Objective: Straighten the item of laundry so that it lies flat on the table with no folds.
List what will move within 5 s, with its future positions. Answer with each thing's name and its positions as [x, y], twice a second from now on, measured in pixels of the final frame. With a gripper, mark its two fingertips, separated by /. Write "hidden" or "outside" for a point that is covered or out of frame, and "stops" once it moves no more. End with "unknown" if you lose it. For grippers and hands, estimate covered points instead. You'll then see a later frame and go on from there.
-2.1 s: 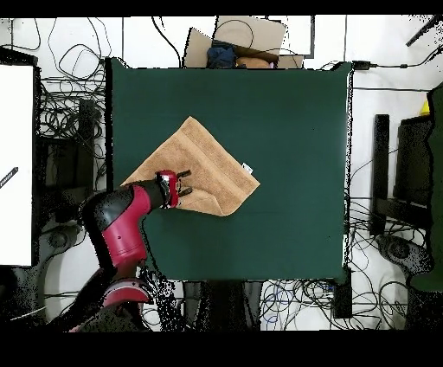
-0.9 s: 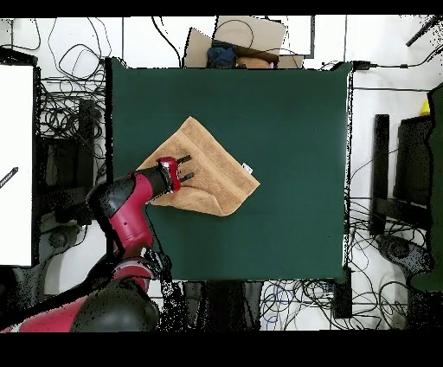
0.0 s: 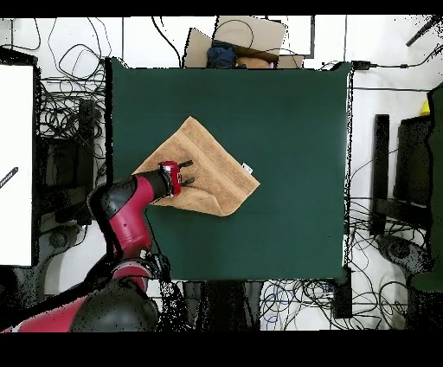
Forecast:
gripper: [192, 165]/[194, 178] [196, 178]/[196, 190] [191, 185]/[191, 197] [186, 194]/[186, 206] [180, 207]/[177, 219] [173, 209]/[169, 222] [177, 209]/[174, 221] [191, 200]/[188, 213] [189, 183]/[187, 196] [185, 171]/[185, 184] [191, 165]/[193, 178]

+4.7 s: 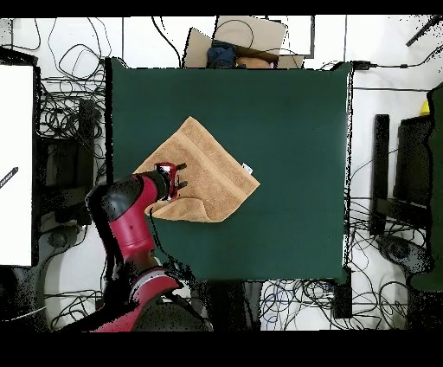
gripper: [188, 167]/[189, 179] [195, 166]/[198, 178] [199, 172]/[202, 184] [193, 184]/[196, 196] [189, 195]/[190, 208] [183, 208]/[181, 220] [175, 212]/[172, 225] [170, 212]/[168, 224] [163, 204]/[164, 217] [168, 194]/[169, 207] [171, 190]/[174, 202]

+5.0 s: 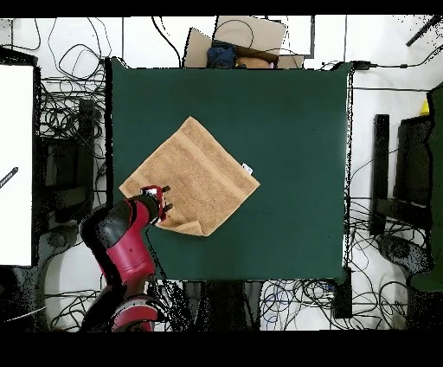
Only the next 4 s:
gripper: [170, 190]/[173, 202] [175, 196]/[179, 208] [182, 215]/[186, 226] [192, 233]/[196, 245] [195, 260]/[196, 273] [191, 264]/[192, 278] [205, 236]/[208, 250] [212, 216]/[214, 230] [231, 200]/[239, 213]

